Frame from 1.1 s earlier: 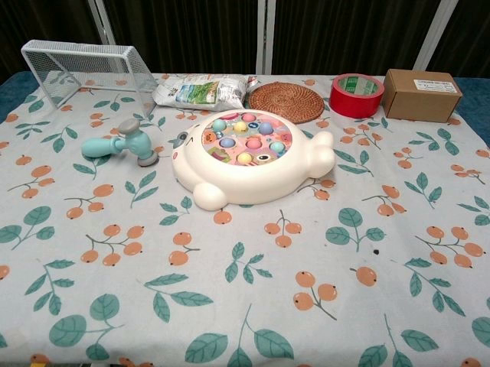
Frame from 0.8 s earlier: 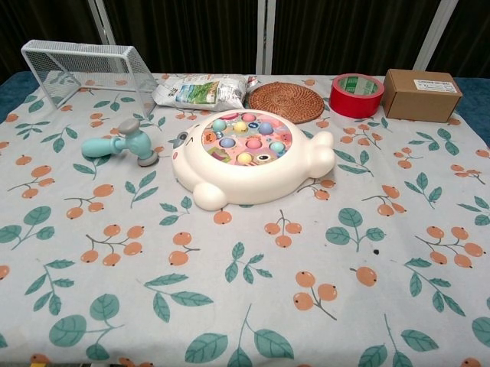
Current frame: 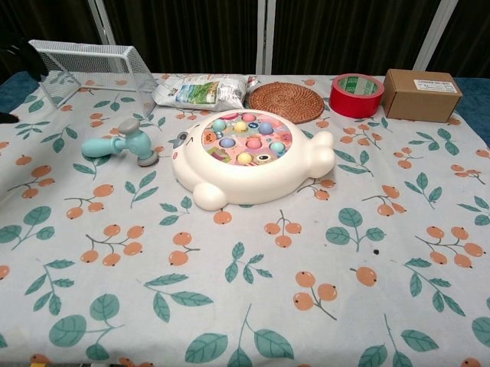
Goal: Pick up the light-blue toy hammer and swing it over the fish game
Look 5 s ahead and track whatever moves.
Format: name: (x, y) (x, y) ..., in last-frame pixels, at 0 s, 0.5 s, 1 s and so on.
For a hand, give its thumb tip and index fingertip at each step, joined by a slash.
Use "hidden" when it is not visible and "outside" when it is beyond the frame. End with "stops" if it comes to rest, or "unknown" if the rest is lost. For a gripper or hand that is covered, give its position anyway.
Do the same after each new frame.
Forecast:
light-blue toy hammer: (124, 144) (124, 144) (124, 144) (124, 144) (125, 145) (122, 132) (128, 114) (158, 102) (191, 94) (198, 92) (196, 91)
robot hand: (18, 120)/(46, 75) (93, 148)/(109, 117) (122, 151)/(131, 122) (128, 151)/(134, 125) (131, 154)/(136, 128) (128, 137)/(131, 116) (134, 118)/(137, 98) (164, 109)/(172, 88) (199, 101)/(209, 80) (208, 99)/(219, 80) (207, 97)/(218, 79)

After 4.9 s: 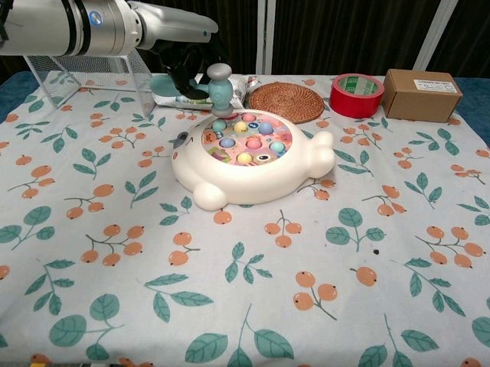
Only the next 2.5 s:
light-blue toy hammer: (197, 89) (194, 97) (140, 87) (120, 132) (122, 147) (122, 147)
robot hand: (207, 96)/(219, 77) (205, 104)/(216, 85) (149, 93)/(154, 72) (126, 137)/(134, 117) (118, 151)/(129, 130) (114, 158)/(129, 131)

